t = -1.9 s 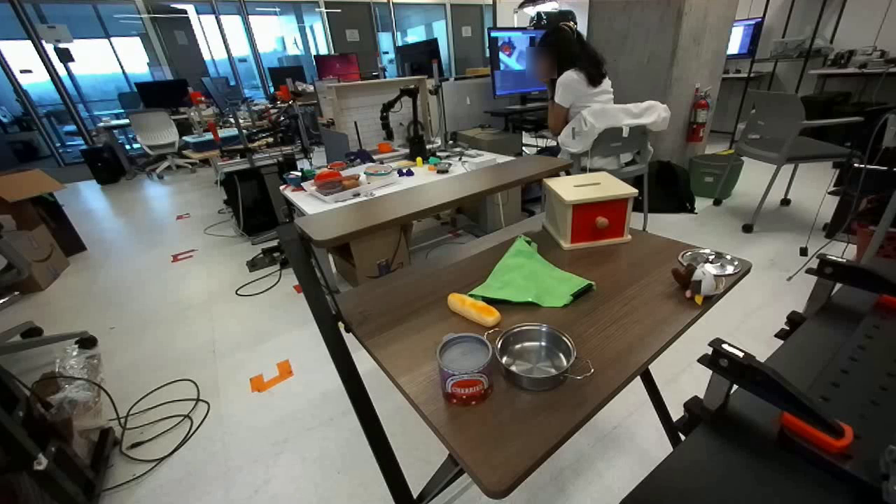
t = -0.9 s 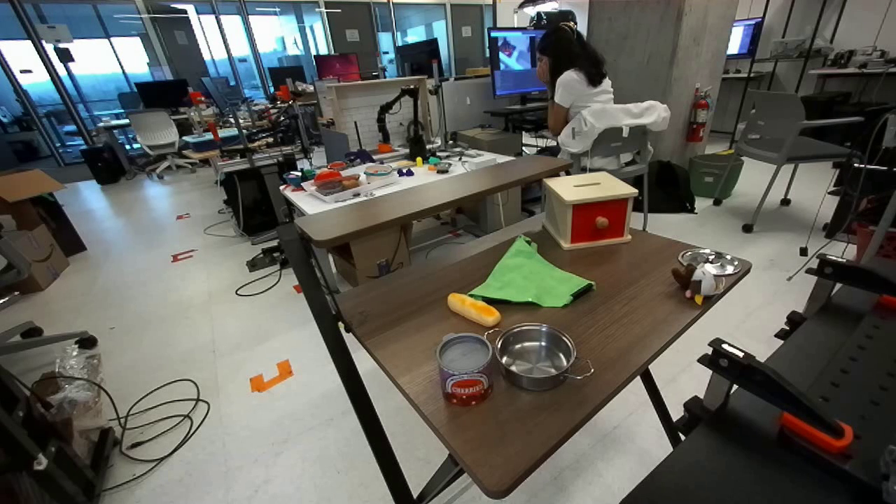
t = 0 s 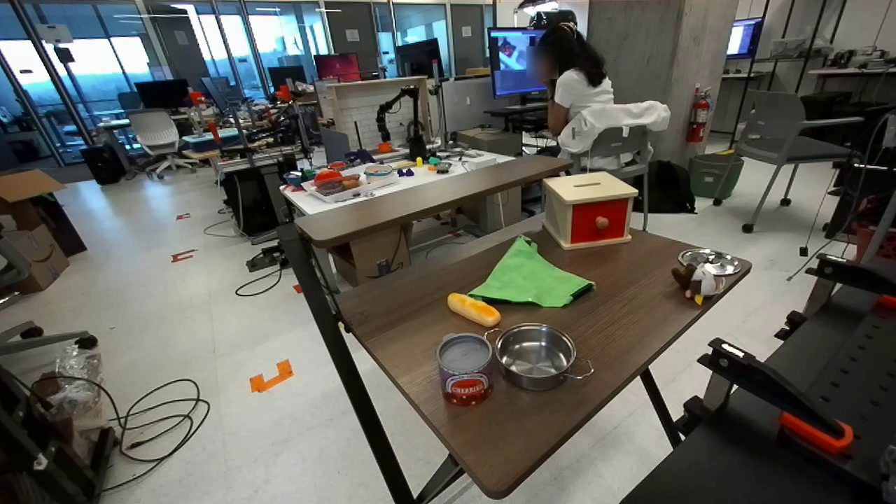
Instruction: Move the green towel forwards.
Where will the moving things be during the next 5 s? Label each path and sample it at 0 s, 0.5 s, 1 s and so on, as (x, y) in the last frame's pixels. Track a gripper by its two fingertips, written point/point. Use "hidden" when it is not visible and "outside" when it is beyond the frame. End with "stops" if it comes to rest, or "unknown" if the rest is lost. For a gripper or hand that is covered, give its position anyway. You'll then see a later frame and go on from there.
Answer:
gripper: outside (752, 38)/(688, 22) (710, 135)/(643, 136) (671, 184)/(606, 184) (646, 228)/(585, 221) (640, 260)/(580, 251) (636, 275)/(577, 264) (632, 291)/(576, 280) (612, 298)/(584, 292) (599, 299)/(594, 298) (611, 299)/(575, 294)

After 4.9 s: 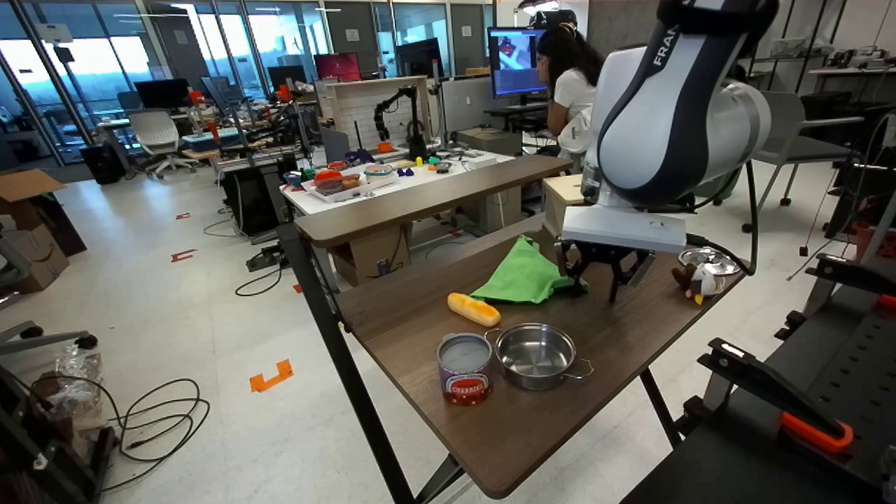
green towel: (525, 276) (529, 276) (532, 276) (534, 277) (536, 278) (554, 264) (579, 243) (591, 237) (582, 262) (583, 295) (586, 322)
gripper: (610, 299)/(577, 294) (617, 292)/(562, 284) (613, 286)/(559, 278) (604, 296)/(576, 292) (591, 294)/(590, 294) (603, 268)/(601, 268) (612, 188)/(610, 188) (604, 155)/(602, 155) (609, 226)/(607, 226) (601, 306)/(599, 306) (619, 357)/(597, 361)

